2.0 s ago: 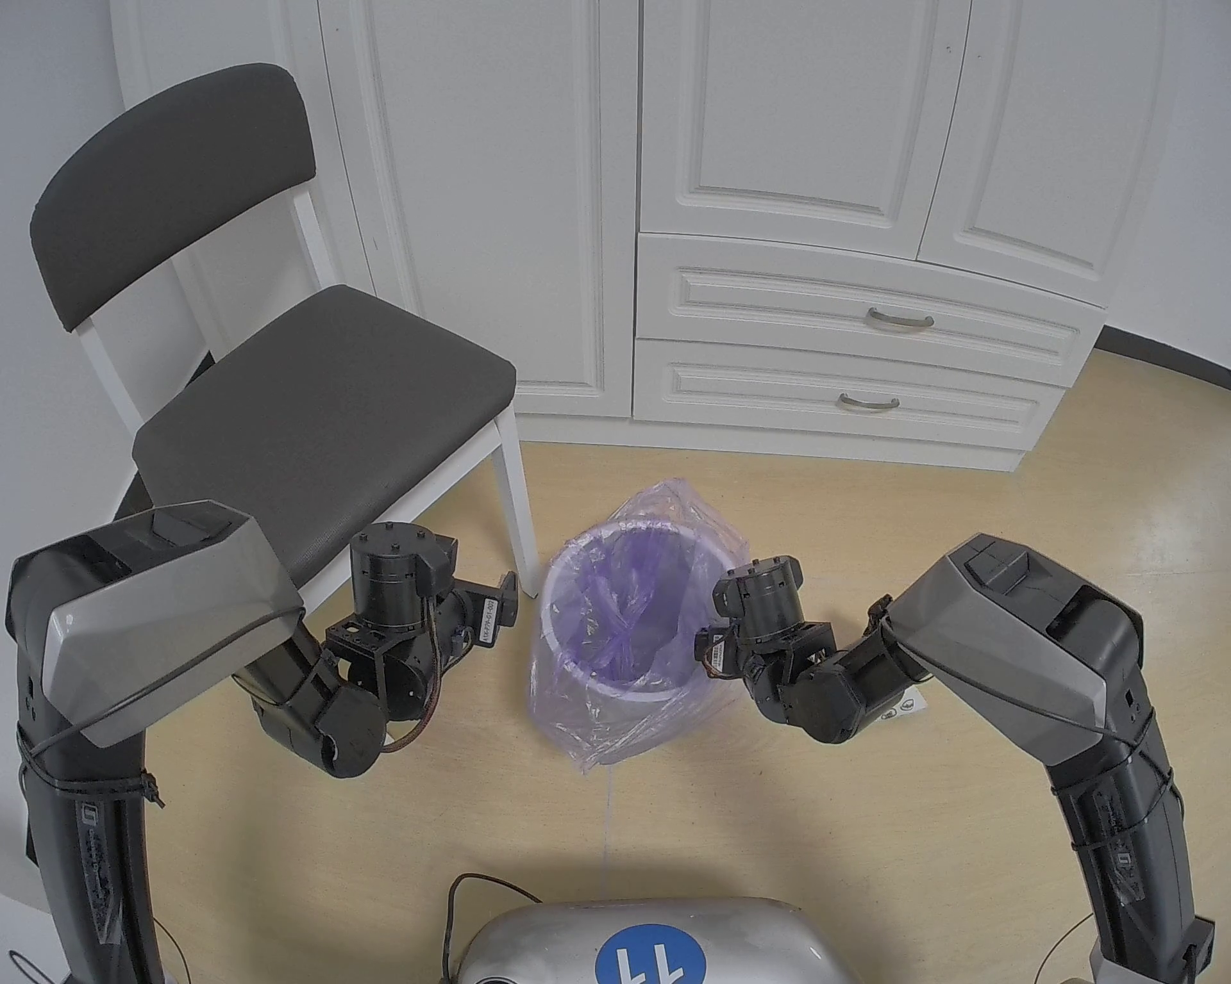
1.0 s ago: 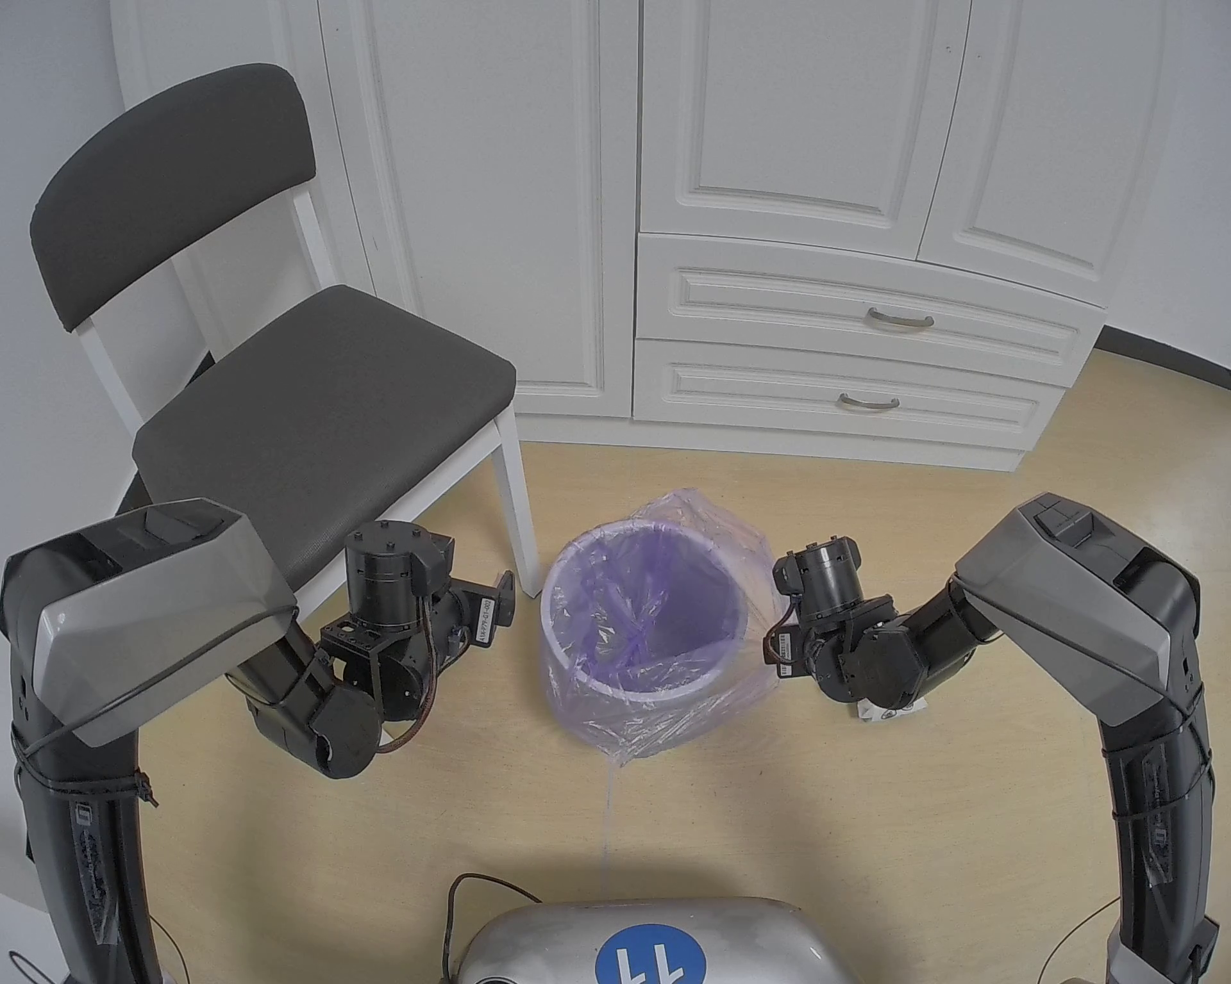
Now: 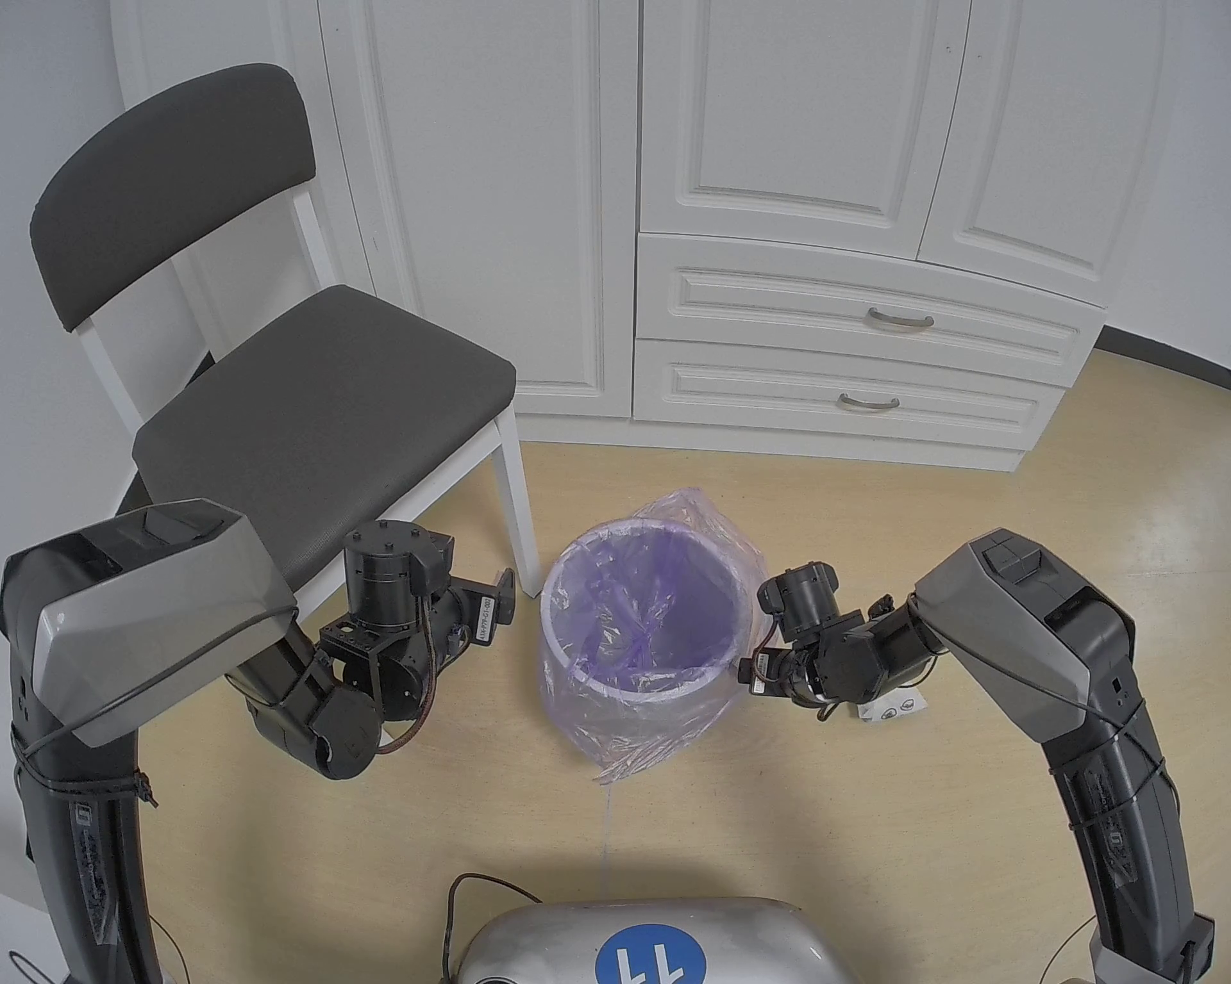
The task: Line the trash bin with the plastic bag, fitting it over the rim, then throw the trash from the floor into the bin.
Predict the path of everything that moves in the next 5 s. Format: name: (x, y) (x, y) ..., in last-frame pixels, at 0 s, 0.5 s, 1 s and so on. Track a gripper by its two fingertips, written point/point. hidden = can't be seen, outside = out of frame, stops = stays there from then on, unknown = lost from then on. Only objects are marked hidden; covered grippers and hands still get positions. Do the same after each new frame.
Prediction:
robot's left gripper: (410, 551)/(505, 573) (401, 542)/(496, 564) (393, 532)/(490, 553) (392, 526)/(490, 547) (392, 523)/(490, 545) (395, 531)/(492, 553) (421, 553)/(520, 584) (408, 547)/(515, 580) (318, 540)/(432, 557) (249, 534)/(359, 537) (222, 515)/(332, 517)
robot's right gripper: (748, 672)/(824, 678) (760, 658)/(839, 663) (780, 583)/(857, 594) (770, 591)/(838, 609) (756, 619)/(823, 634) (744, 644)/(813, 656) (784, 663)/(855, 674) (852, 615)/(934, 604) (938, 536)/(1026, 524) (945, 590)/(1023, 593) (899, 616)/(968, 629)

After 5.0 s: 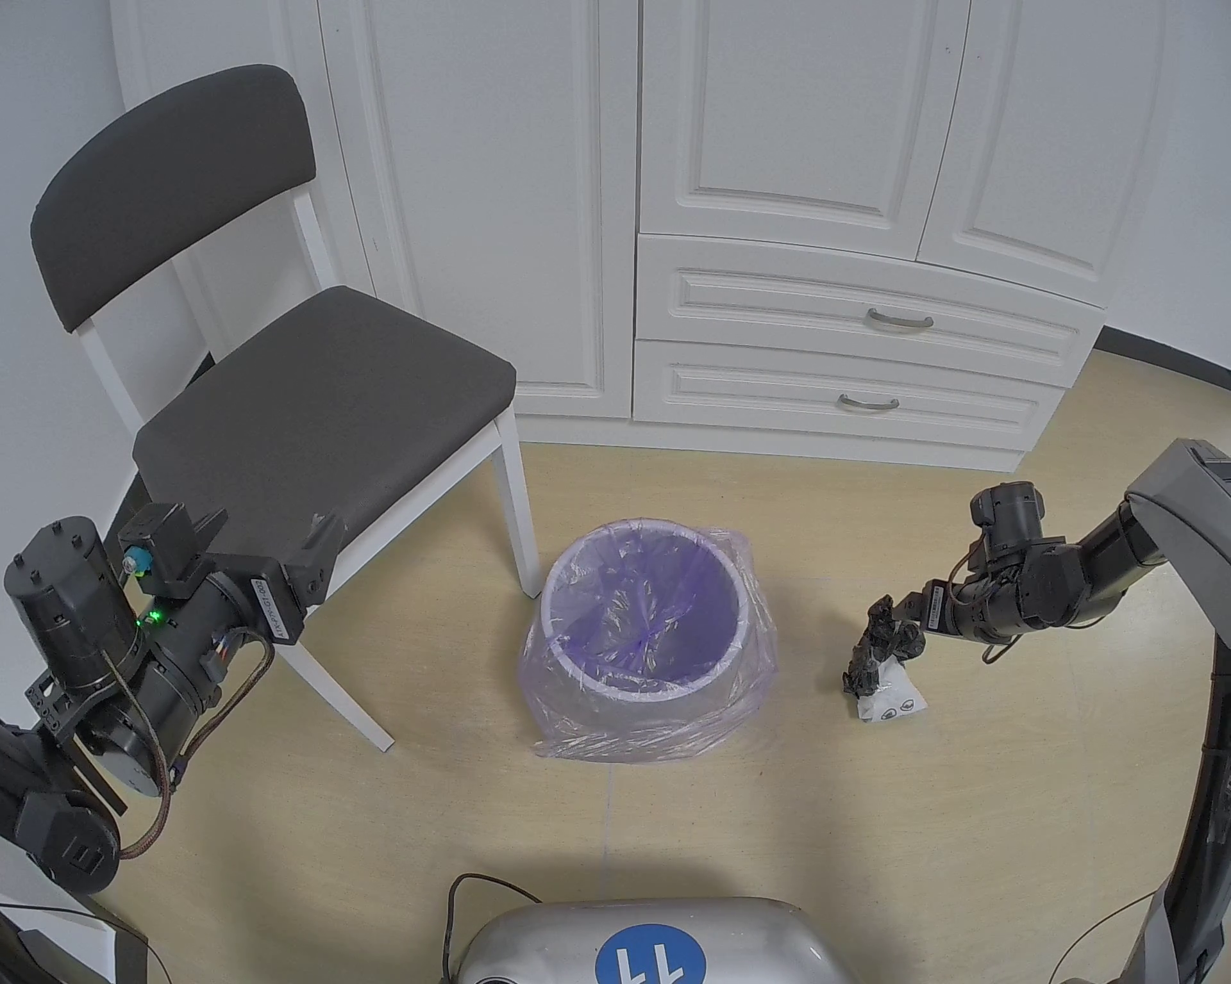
robot's left gripper: (222, 515)/(332, 517) (322, 645)/(432, 678) (425, 677)/(510, 721) (457, 638)/(531, 679) (469, 617)/(538, 654) (469, 611)/(538, 643) (481, 614)/(551, 640) (479, 623)/(548, 650) (460, 636)/(532, 664) (436, 651)/(514, 684) (435, 637)/(529, 681)
robot's right gripper: (899, 616)/(968, 629) (879, 558)/(954, 562) (900, 542)/(974, 548) (944, 505)/(1016, 517) (964, 487)/(1033, 502) (959, 495)/(1028, 509) (958, 504)/(1026, 517) (955, 509)/(1024, 522) (958, 505)/(1027, 519) (968, 501)/(1038, 511) (936, 526)/(1009, 527)

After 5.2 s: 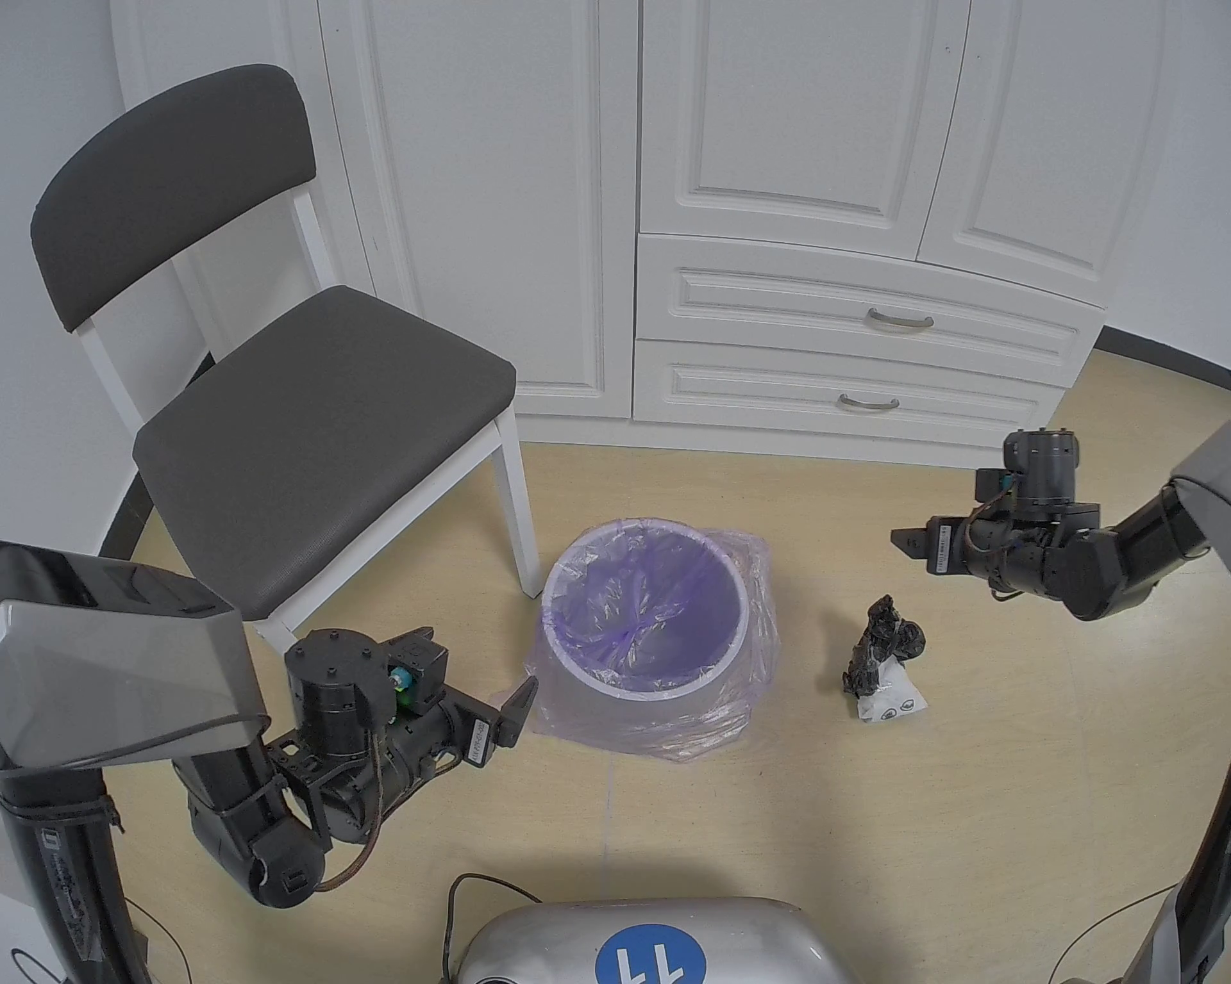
robot's left gripper: (430, 633)/(529, 680) (373, 578)/(484, 615) (249, 523)/(358, 546) (223, 498)/(329, 523) (232, 503)/(339, 530) (241, 505)/(351, 535) (260, 519)/(373, 556) (277, 534)/(392, 573) (285, 542)/(400, 582) stops
robot's right gripper: (896, 538)/(969, 537) (800, 514)/(869, 512) (741, 613)/(805, 606) (741, 638)/(804, 632) (765, 615)/(831, 611) (852, 554)/(924, 541) (883, 595)/(948, 581) (867, 630)/(926, 626) (851, 628)/(910, 623) (854, 640)/(912, 635) (886, 621)/(890, 621)

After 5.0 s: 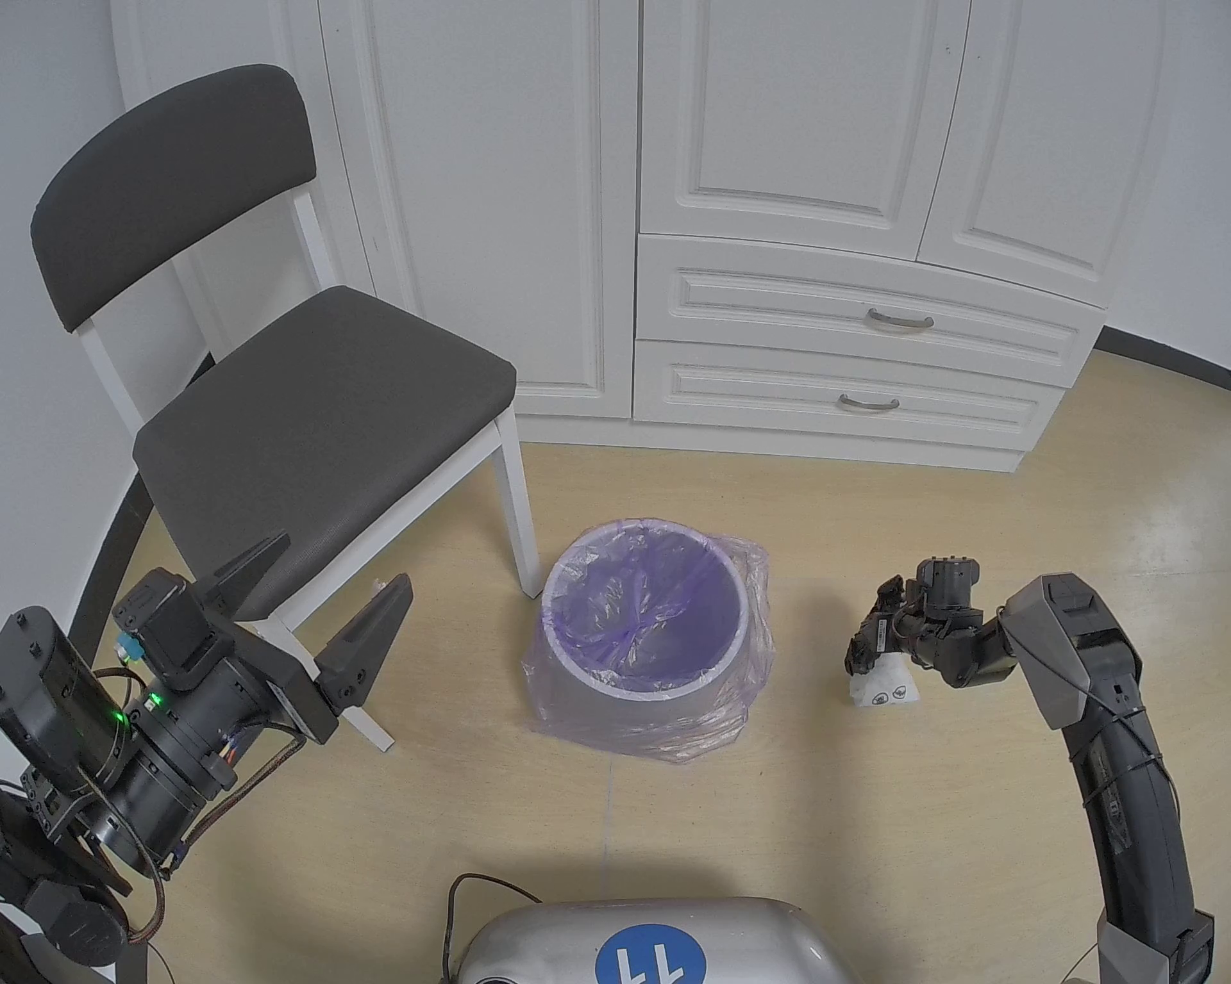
crumpled black wrapper with white label: (885, 644) (912, 557) (898, 446) (774, 434) (687, 480) (642, 539) (644, 578) (652, 611) (657, 625) (644, 617) (642, 625)
robot's left gripper: (284, 540)/(400, 582) (272, 524)/(392, 573) (231, 483)/(363, 561) (187, 453)/(320, 529) (159, 430)/(290, 496) (144, 420)/(271, 479) stops
robot's right gripper: (886, 621)/(890, 621) (913, 532)/(918, 531) (903, 416)/(909, 414) (789, 400)/(797, 398) (679, 452)/(686, 450) (658, 521)/(664, 520) (655, 560)/(661, 560) (662, 592)/(668, 592) (674, 608)/(680, 608) (657, 595)/(662, 595) (653, 603)/(661, 603)

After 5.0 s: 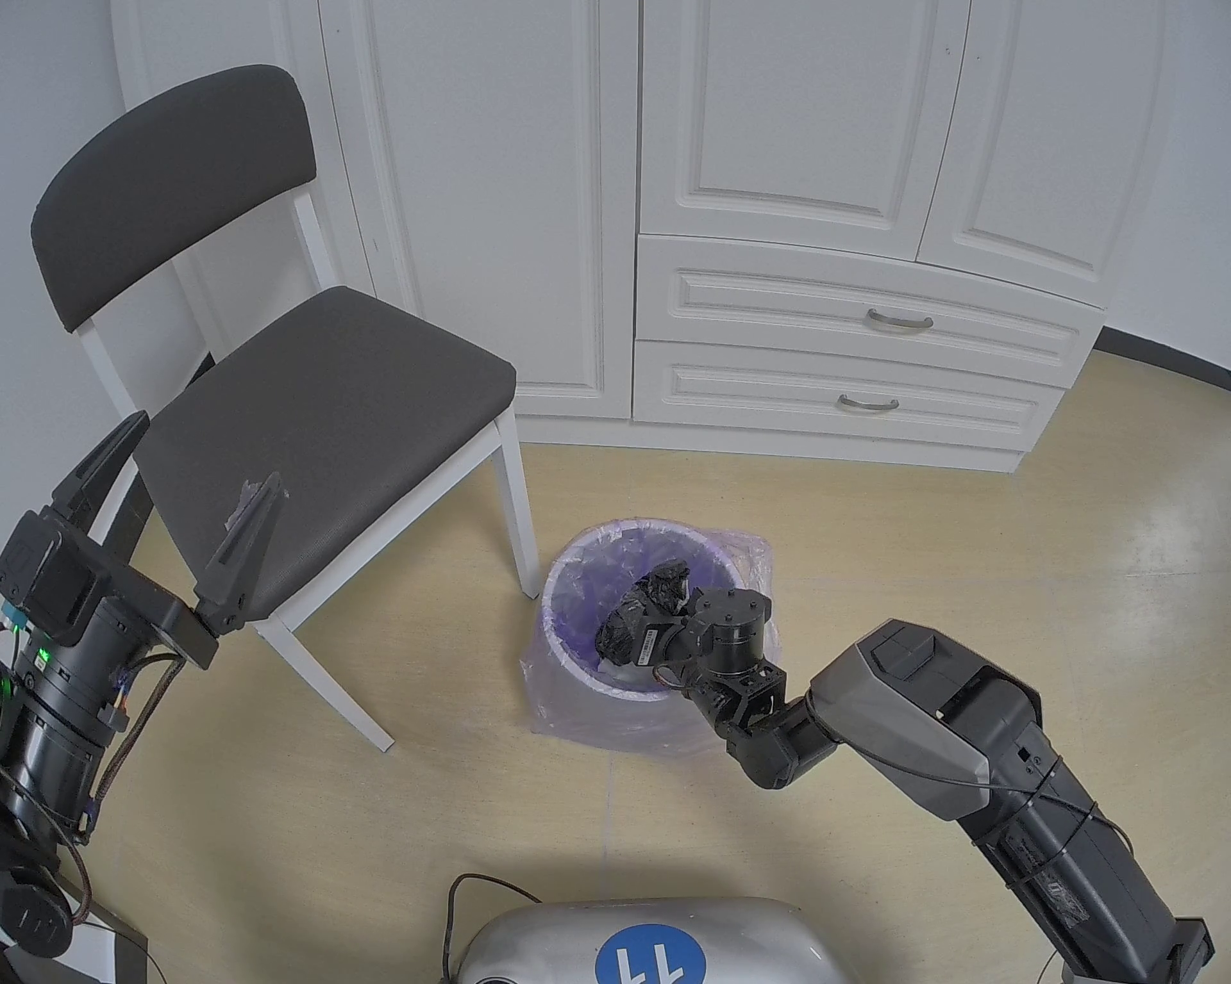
crumpled black wrapper with white label: (642, 625) (630, 633) (627, 639) (627, 643) (627, 641) (628, 637) (631, 636) (630, 646) stops
robot's left gripper: (143, 422)/(270, 481) (142, 421)/(270, 480) (141, 421)/(268, 479) (141, 422)/(268, 480) (141, 421)/(268, 479) (145, 426)/(271, 485) (147, 428)/(274, 488) (152, 435)/(280, 497) (191, 480)/(316, 547) (142, 490)/(250, 520) (104, 533)/(200, 542)
robot's right gripper: (653, 603)/(661, 603) (618, 589)/(694, 593) (624, 566)/(703, 571) (614, 596)/(696, 590) (652, 589)/(657, 589) (651, 598)/(655, 597) (642, 590)/(665, 589) (630, 571)/(713, 563) (733, 544)/(822, 511) (929, 549)/(1019, 528) (974, 571)/(1060, 564)

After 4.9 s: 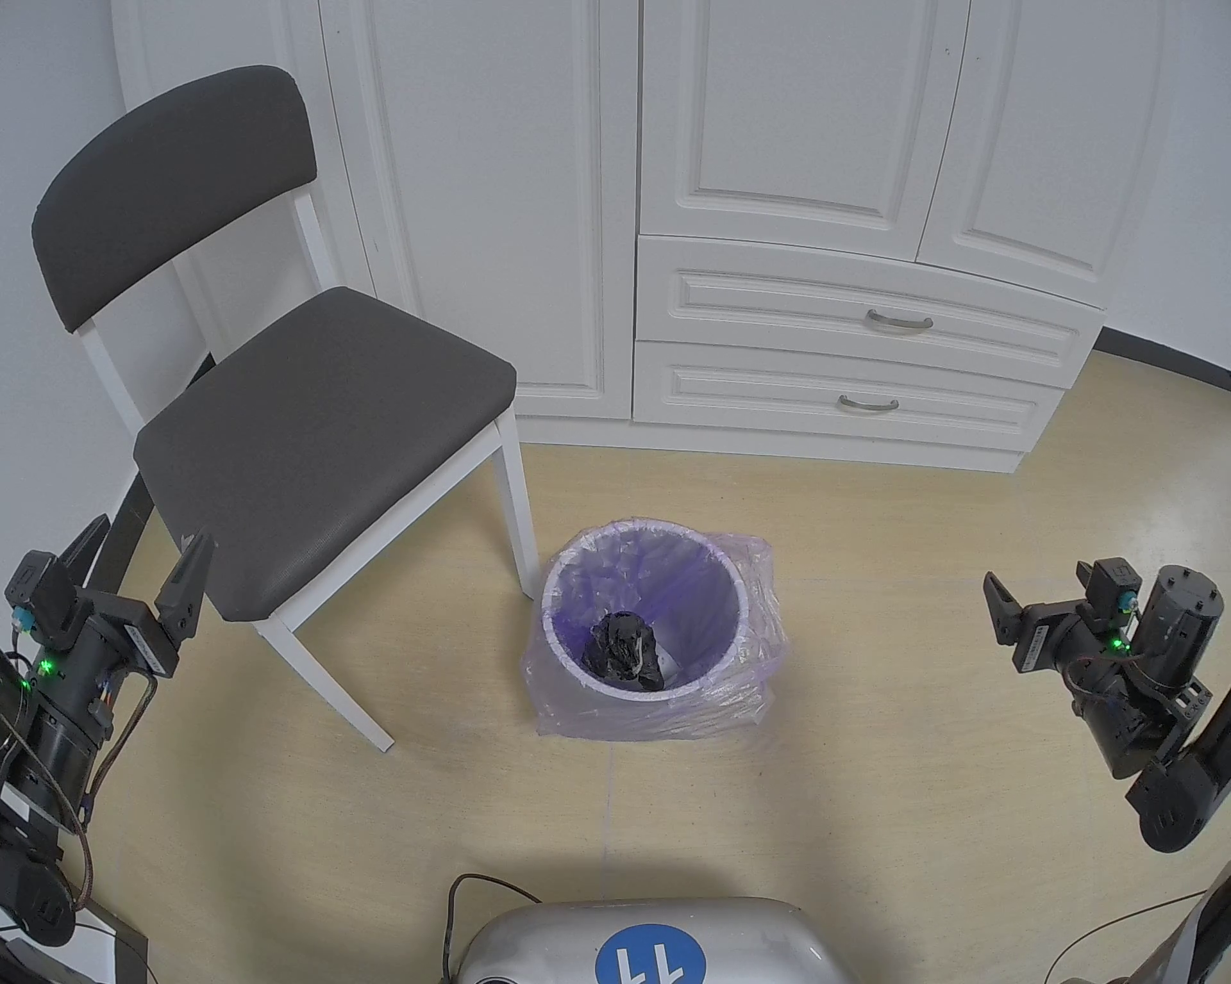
robot's left gripper: (105, 524)/(202, 534) (99, 542)/(193, 549) (81, 552)/(174, 560) (46, 574)/(136, 588) (46, 561)/(135, 575) (93, 536)/(189, 552) (142, 543)/(243, 566) (127, 548)/(226, 574) (51, 515)/(141, 525) outside/(59, 586) outside
robot's right gripper: (991, 578)/(1077, 568) (863, 547)/(944, 546) (783, 524)/(853, 535) (739, 618)/(802, 630) (741, 656)/(804, 662) (779, 612)/(843, 624) (822, 587)/(893, 598) (914, 504)/(998, 517) (1139, 396)/(1207, 447) outside outside

